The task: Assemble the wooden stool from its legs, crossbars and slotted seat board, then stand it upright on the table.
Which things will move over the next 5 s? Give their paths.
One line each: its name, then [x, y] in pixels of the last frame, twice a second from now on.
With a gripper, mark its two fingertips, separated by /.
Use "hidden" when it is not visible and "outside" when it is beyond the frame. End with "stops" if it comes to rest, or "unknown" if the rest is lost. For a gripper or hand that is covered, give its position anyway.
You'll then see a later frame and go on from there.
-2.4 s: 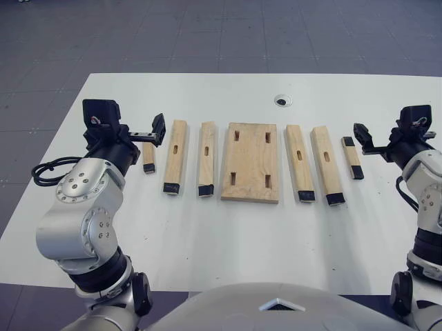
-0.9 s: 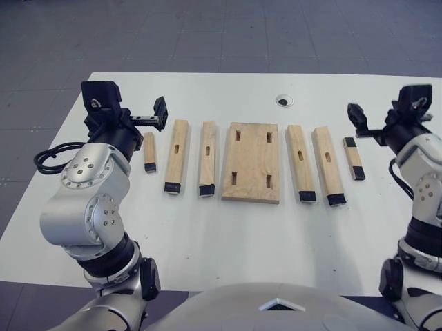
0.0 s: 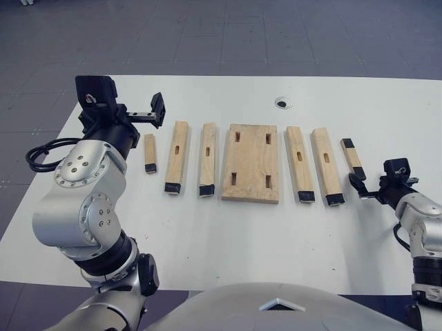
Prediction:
wooden crossbar with two black ends: [353, 159] [356, 159] [356, 159] [308, 124] [259, 89] [220, 62] [214, 69] [213, 78] [214, 84] [194, 94] [169, 106]
left gripper: [94, 92]/[160, 93] [96, 88]/[162, 89] [99, 86]/[165, 88] [135, 76]/[182, 62] [171, 66]/[199, 37] [202, 61]/[215, 22] [213, 78]/[225, 45] [210, 78]/[218, 61] [209, 80]/[216, 69] [188, 90]/[196, 81] [162, 100]/[170, 93]
right gripper: [349, 174]/[391, 174] [355, 170]/[383, 168] [356, 170]/[367, 168] [311, 141]/[322, 136] [266, 112]/[276, 105] [230, 90]/[240, 80] [228, 97]/[239, 86] [227, 105]/[238, 94] [229, 109]/[239, 98] [232, 110]/[250, 95] [236, 109]/[263, 90]

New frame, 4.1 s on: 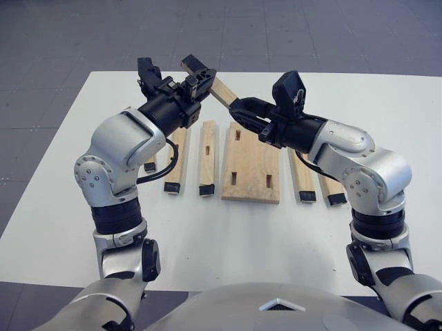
wooden crossbar with two black ends: [215, 85] [189, 96] [164, 108] [145, 118] [153, 121] [161, 124] [161, 126] [162, 129] [162, 131] [164, 125] [166, 126]
left gripper: [209, 81]/[216, 70] [183, 92]/[191, 83] [157, 102]/[165, 96] [138, 111]/[146, 107] [145, 113]/[154, 109] [153, 114]/[162, 111] [153, 117]/[162, 114] [153, 120]/[162, 117] [153, 123]/[162, 120] [155, 116]/[164, 114] [159, 118]/[167, 115]
right gripper: [229, 110]/[239, 99] [233, 110]/[252, 94] [237, 109]/[266, 89] [240, 108]/[276, 85] stops

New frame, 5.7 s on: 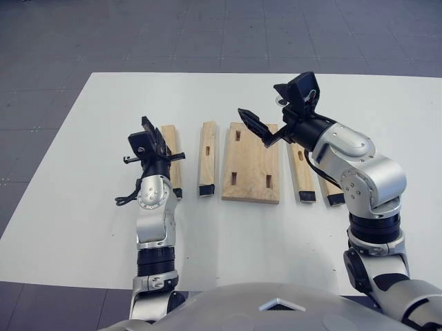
wooden crossbar with two black ends: [157, 138] [157, 136] [160, 133] [171, 125] [173, 123] [171, 123] [171, 123] [176, 133] [182, 148] stops
slotted wooden leg with black tip: [172, 161] [171, 159] [173, 156] [184, 150] [184, 148] [182, 148] [182, 148] [193, 150] [208, 152] stops
slotted wooden leg with black tip: [208, 159] [208, 159] [208, 159] [208, 159] [208, 159] [208, 159] [208, 159] [213, 159] [220, 159] stops
left gripper: [148, 130]/[157, 128] [148, 129]/[157, 126] [152, 126]/[160, 123] [163, 115]/[173, 113] [146, 88]/[172, 85] [97, 19]/[145, 17] outside [135, 58]/[173, 58] outside [182, 143]/[205, 141] [184, 174]/[204, 174]
right gripper: [238, 108]/[274, 85] [239, 107]/[275, 84] [240, 106]/[275, 83] [240, 106]/[275, 84] [240, 105]/[276, 82] [240, 103]/[276, 81] [239, 103]/[276, 81] [239, 102]/[277, 80] [242, 100]/[280, 79] [247, 98]/[285, 78] [248, 99]/[286, 78]

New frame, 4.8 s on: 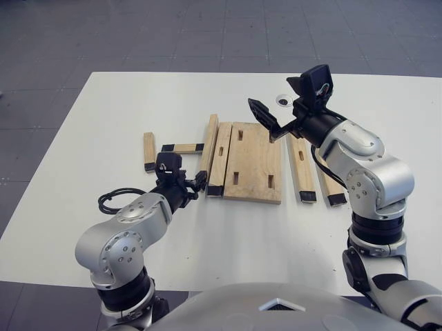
wooden crossbar with two black ends: [182, 148] [182, 148] [182, 147] [180, 144] [170, 143] [145, 60] hidden hidden hidden hidden hidden
slotted wooden leg with black tip: [208, 152] [208, 152] [208, 151] [204, 148] [195, 145] [181, 59] [212, 19] [237, 7] [239, 9] [245, 13] [266, 20]
left gripper: [184, 171]/[205, 171] [184, 179]/[203, 179] [190, 177]/[208, 179] [194, 172]/[210, 173] [186, 167]/[198, 166] [170, 102]/[185, 100] [199, 49]/[219, 50] [221, 27]/[244, 30] [224, 29]/[247, 32] [224, 37]/[253, 41] [225, 51]/[260, 59]
right gripper: [248, 99]/[287, 79] [248, 99]/[286, 78] [248, 99]/[286, 79] [247, 98]/[285, 78] [249, 95]/[288, 76] [268, 57]/[306, 52] [251, 19]/[267, 30] [234, 0]/[235, 10] [235, 0]/[234, 4] [243, 0]/[240, 7] [258, 13]/[261, 17]

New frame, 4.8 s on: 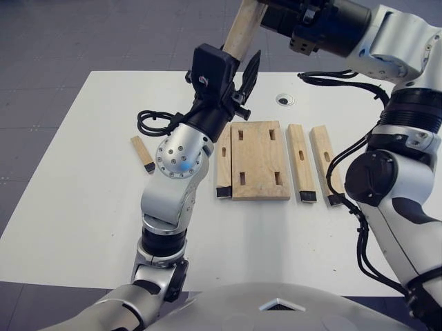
wooden crossbar with two black ends: hidden hidden [275, 29] [293, 21] [309, 1] [312, 1] [313, 1] [314, 1] [315, 1] [294, 11] [270, 28]
slotted wooden leg with black tip: [249, 16] [284, 24] [307, 42] [312, 38] [314, 25] [315, 22] [315, 21] [315, 20] [316, 19] [312, 31] [308, 45]
slotted wooden seat board: [259, 161] [259, 161] [259, 161] [259, 161] [259, 161] [259, 161] [259, 161] [259, 161] [255, 164] [251, 169] [251, 171]
left gripper: [223, 46]/[260, 50] [227, 57]/[260, 68] [239, 89]/[266, 104] [259, 131]/[268, 156] [257, 153]/[255, 181] [250, 158]/[248, 185] [251, 162]/[248, 189] [248, 161]/[244, 188] [243, 164]/[238, 190] [241, 170]/[234, 195] [239, 171]/[233, 196]
right gripper: [248, 0]/[245, 10] [270, 28]/[279, 25] [283, 66]/[296, 55] [291, 51]/[303, 43] [297, 26]/[309, 20] [298, 22]/[310, 17] [298, 20]/[309, 15] [298, 18]/[309, 14] [299, 18]/[309, 14] [290, 41]/[300, 34] [280, 69]/[288, 58]

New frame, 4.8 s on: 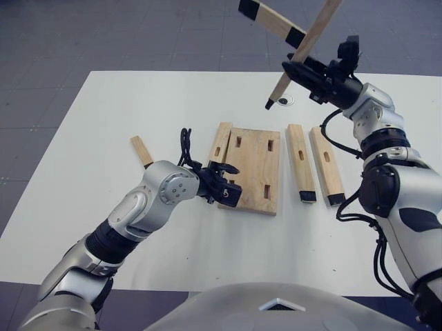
wooden crossbar with two black ends: [273, 22] [267, 37] [261, 51] [257, 64] [258, 70] [258, 84] [257, 87] [256, 86] [255, 89] [252, 111] [252, 109]
slotted wooden leg with black tip: [309, 43] [307, 49] [305, 56] [304, 63] [304, 70] [302, 83] [302, 85] [301, 84] [300, 87] [296, 105] [295, 109]
slotted wooden seat board: [251, 171] [251, 171] [251, 171] [251, 171] [251, 172] [252, 172] [252, 172] [252, 173] [249, 176] [238, 174] [238, 174]
left gripper: [240, 172]/[233, 197] [238, 171]/[232, 196] [236, 170]/[231, 196] [234, 171]/[229, 197] [232, 176]/[227, 202] [241, 164]/[236, 191] [241, 154]/[237, 182] [242, 170]/[237, 197] [237, 176]/[231, 203] [220, 168]/[213, 193] [238, 140]/[234, 168]
right gripper: [282, 64]/[290, 54] [278, 77]/[286, 64] [275, 89]/[282, 74] [272, 100]/[279, 83] [273, 106]/[280, 90] [273, 117]/[279, 102] [273, 120]/[278, 104] [271, 118]/[277, 102] [270, 120]/[276, 105] [270, 139]/[275, 124] [268, 139]/[274, 124]

